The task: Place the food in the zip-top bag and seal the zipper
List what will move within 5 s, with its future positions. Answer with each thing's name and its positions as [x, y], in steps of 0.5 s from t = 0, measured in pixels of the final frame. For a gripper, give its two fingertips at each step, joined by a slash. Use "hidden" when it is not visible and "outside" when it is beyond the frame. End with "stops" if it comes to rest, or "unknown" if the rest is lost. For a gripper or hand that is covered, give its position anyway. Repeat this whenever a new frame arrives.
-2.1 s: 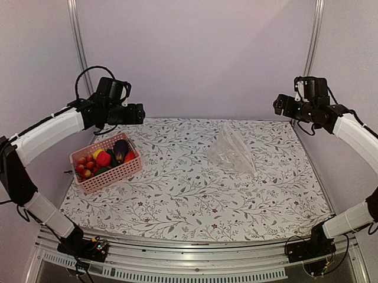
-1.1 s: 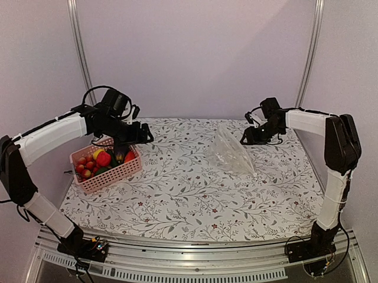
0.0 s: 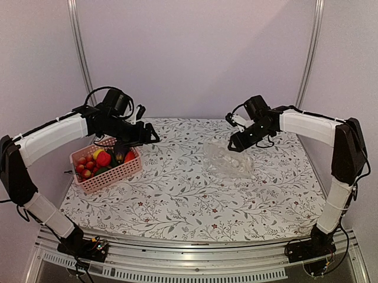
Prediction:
clear zip-top bag: [229, 159] [222, 162] [212, 147] [206, 133] [209, 124] [213, 119] [225, 116] [239, 119] [241, 136] stops
pink plastic basket: [106, 164] [106, 164] [106, 164] [106, 164] [106, 164] [106, 164] [106, 164] [106, 164] [106, 164] [115, 167] [138, 171]
purple eggplant: [120, 151] [120, 151] [120, 151] [120, 151] hidden hidden hidden [120, 151] hidden hidden [141, 152]
red bell pepper: [103, 159] [103, 159] hidden hidden hidden hidden hidden [103, 159] hidden [113, 161] [138, 166]
bunch of red lychees: [86, 167] [86, 167] [86, 167] [86, 167] [86, 167] [86, 167] [86, 167] [86, 167] [86, 167] [99, 173] [129, 182]
yellow pear: [99, 155] [99, 155] hidden hidden hidden hidden hidden [99, 155] [99, 155] [105, 160] [125, 168]
green avocado: [102, 172] [102, 172] [102, 172] [102, 172] [102, 172] [102, 172] [102, 172] [102, 172] [102, 172] [117, 174] [149, 176]
dark green cucumber: [112, 159] [112, 159] hidden hidden hidden hidden hidden [112, 159] hidden hidden [143, 162]
robot's left gripper: [144, 144]/[160, 140] [145, 145]/[160, 142] [151, 146]/[166, 141] [179, 147]/[188, 143] [195, 147]/[202, 144] [200, 140]/[202, 139] [185, 142]/[193, 142] [142, 149]/[160, 149] [110, 166]/[129, 170] [121, 167]/[121, 167] [174, 163]/[177, 163]
robot's right gripper: [230, 149]/[238, 144] [227, 157]/[232, 154] [222, 135]/[223, 135] [216, 130]/[216, 130] [218, 121]/[218, 121] [223, 116]/[223, 116] [241, 113]/[241, 113] [249, 117]/[249, 117] [249, 131]/[249, 131] [249, 132]/[249, 132] [248, 135]/[248, 135]

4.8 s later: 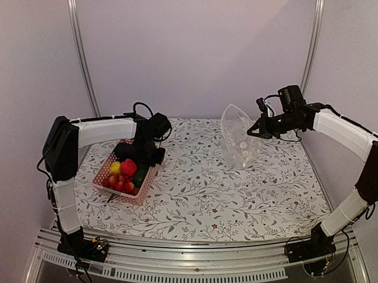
clear zip-top bag: [240, 137] [240, 140] [239, 140] [239, 140] [239, 140] [239, 140] [238, 137] [238, 130] [233, 137] [233, 134] [236, 129]
pink plastic basket: [129, 172] [155, 168] [157, 167] stops
purple eggplant: [128, 152] [166, 150] [169, 150] [169, 151] [172, 149] [179, 124] [199, 121] [221, 133] [223, 143] [222, 138] [227, 133]
red bell pepper: [128, 167] [157, 162] [159, 162] [159, 162] [162, 161] [165, 161] stops
bunch of red lychees: [120, 184] [148, 180] stops
yellow pear: [116, 169] [143, 165] [145, 165] [145, 165] [147, 164] stops
green avocado: [140, 177] [168, 174] stops
dark green cucumber: [133, 163] [161, 161] [163, 160] [163, 160] [165, 159] [166, 156] stops
robot's left gripper: [153, 166]/[154, 166] [182, 145]/[194, 145] [148, 144]/[167, 137] [155, 153]/[170, 144] [160, 150]/[171, 141] [154, 122]/[166, 115] [198, 106]/[211, 106] [201, 125]/[222, 130] [190, 111]/[206, 111] [192, 142]/[208, 142] [203, 133]/[213, 130]
robot's right gripper: [249, 133]/[249, 133] [249, 135]/[249, 135] [248, 135]/[248, 135] [248, 135]/[248, 135] [248, 135]/[248, 135] [248, 135]/[248, 135] [240, 133]/[240, 133] [235, 111]/[235, 111] [233, 127]/[233, 127] [232, 116]/[232, 116] [233, 111]/[233, 111]

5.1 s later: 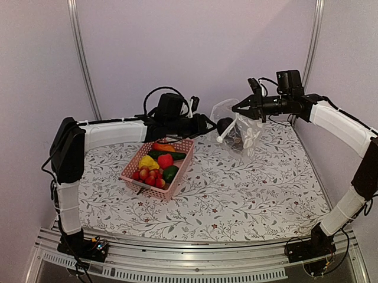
clear zip-top bag: [237, 128] [235, 128] [225, 125] [225, 128] [240, 142] [237, 142] [236, 143] [233, 143] [230, 144] [228, 144] [231, 142]
purple eggplant: [229, 131] [231, 134] [215, 134] [214, 139] [248, 153] [247, 153] [244, 153] [240, 155] [235, 156] [233, 157] [237, 154]
red bell pepper: [165, 161] [165, 161] [165, 161] [165, 161] [165, 161] [166, 161] [172, 160] [196, 148] [219, 138] [220, 158] [224, 156]
robot's left gripper: [208, 130]/[216, 127] [212, 131]/[212, 131] [212, 97]/[212, 97] [208, 101]/[214, 99] [158, 138]/[177, 139] [156, 159]/[172, 156] [161, 161]/[172, 159] [180, 110]/[191, 108] [204, 123]/[224, 124] [164, 107]/[186, 107] [138, 167]/[154, 168]
robot's right gripper: [233, 110]/[233, 110] [233, 109]/[233, 109] [242, 119]/[242, 119] [244, 105]/[244, 105] [242, 130]/[242, 130] [240, 130]/[240, 130] [240, 129]/[240, 129] [240, 128]/[240, 128] [236, 124]/[236, 124] [240, 120]/[240, 120] [241, 120]/[241, 120]

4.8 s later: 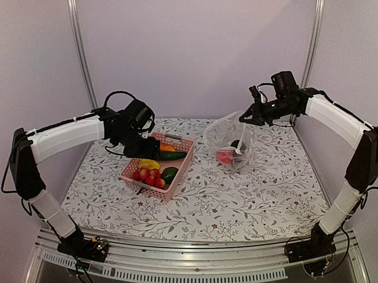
clear zip-top bag: [231, 142] [230, 143] [229, 145] [231, 146] [233, 148] [234, 149] [234, 149] [234, 149] [235, 151] stops
pink plastic basket: [158, 166] [158, 166] [158, 165] [163, 150] [163, 149] [163, 149] stops
purple eggplant: [237, 153] [236, 155] [234, 156] [236, 158] [238, 160] [239, 160] stops
red bell pepper: [224, 156] [223, 157] [222, 159] [224, 161] [226, 163] [227, 164] [227, 164] [227, 164] [227, 165] stops
bunch of red lychees: [150, 177] [150, 177] [153, 177] [160, 155] [160, 155] [160, 155] [163, 153] [164, 152] [169, 151] [171, 142] [172, 127]
yellow pear: [148, 163] [148, 163] hidden hidden hidden hidden [157, 140] [157, 140] hidden hidden [155, 145]
green avocado: [169, 175] [169, 175] [173, 167] [179, 146] [178, 147] [178, 146] [180, 144] [181, 143] [182, 138] stops
dark green cucumber: [167, 156] [167, 156] [167, 155] [171, 140] [170, 139] [170, 139] [171, 137] [171, 137] [171, 135] [170, 136] [168, 137]
red-orange mango: [164, 148] [164, 148] [164, 148] [169, 134] [169, 134] [169, 134] [168, 133] [168, 132] [168, 132] [168, 131] hidden
robot's left gripper: [143, 155]/[160, 157] [136, 173]/[150, 175] [154, 176]/[160, 177] [159, 147]/[167, 147] [152, 147]/[164, 149] [157, 163]/[162, 164] [166, 138]/[166, 138] [160, 149]/[169, 149] [168, 161]/[170, 161] [166, 140]/[167, 140] [169, 131]/[169, 131]
robot's right gripper: [241, 120]/[241, 120] [241, 120]/[241, 121] [241, 124]/[241, 124] [242, 124]/[242, 124] [245, 127]/[245, 127] [245, 129]/[245, 129] [245, 129]/[245, 129] [245, 129]/[246, 129] [247, 131]/[247, 131] stops

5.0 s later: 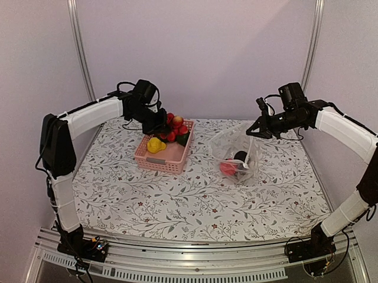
pink plastic basket: [165, 147] [164, 151] [162, 154] stops
bunch of red lychees: [172, 127] [169, 140] [165, 153] [163, 161] [163, 161] [163, 162] [163, 162] [163, 162] [167, 160] [192, 141] [216, 122]
yellow pear: [155, 145] [153, 148] [152, 152] stops
green avocado: [182, 139] [182, 142] [181, 146] stops
dark green cucumber: [168, 137] [168, 141] [168, 144] stops
robot's left gripper: [169, 131]/[169, 131] [162, 156]/[164, 155] [152, 159]/[160, 155] [149, 142]/[160, 144] [154, 140]/[161, 138] [149, 143]/[158, 140] [150, 146]/[157, 144] [152, 139]/[160, 137] [160, 140]/[161, 140] [170, 114]/[171, 114] [209, 87]/[209, 87]

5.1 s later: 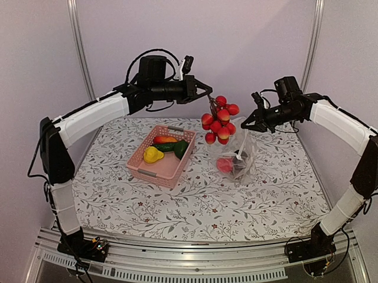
clear zip-top bag: [234, 151] [234, 147] [232, 144] [228, 144] [226, 144] [227, 147] [228, 145] [227, 148] [226, 133] [230, 133] [227, 137]
purple eggplant: [239, 162] [239, 157] [237, 153] [233, 148] [230, 143] [230, 148] [230, 145] [231, 150] hidden hidden hidden
red bell pepper: [224, 165] [229, 164] [229, 160] [226, 159] [226, 159] [236, 154] [236, 152] [235, 155] [210, 141] [218, 142] [215, 147]
bunch of red lychees: [219, 120] [224, 138] [224, 144] [223, 146] [224, 150] [225, 156] [225, 153] [224, 157] [225, 143] [232, 145] [229, 150]
robot's left gripper: [211, 90]/[211, 90] [218, 108]/[218, 108] [220, 118]/[220, 118] [216, 119]/[219, 119] [191, 124]/[203, 124] [201, 154]/[209, 153] [188, 146]/[199, 145] [204, 155]/[208, 155] [219, 108]/[219, 108] [226, 115]/[226, 115] [223, 125]/[223, 125]
robot's right gripper: [242, 126]/[242, 127] [240, 122]/[240, 122] [236, 121]/[236, 121] [231, 119]/[231, 119] [232, 117]/[232, 117] [230, 119]/[230, 119] [232, 120]/[232, 120] [232, 124]/[232, 124] [244, 119]/[244, 119] [242, 121]/[243, 121] [239, 127]/[239, 127]

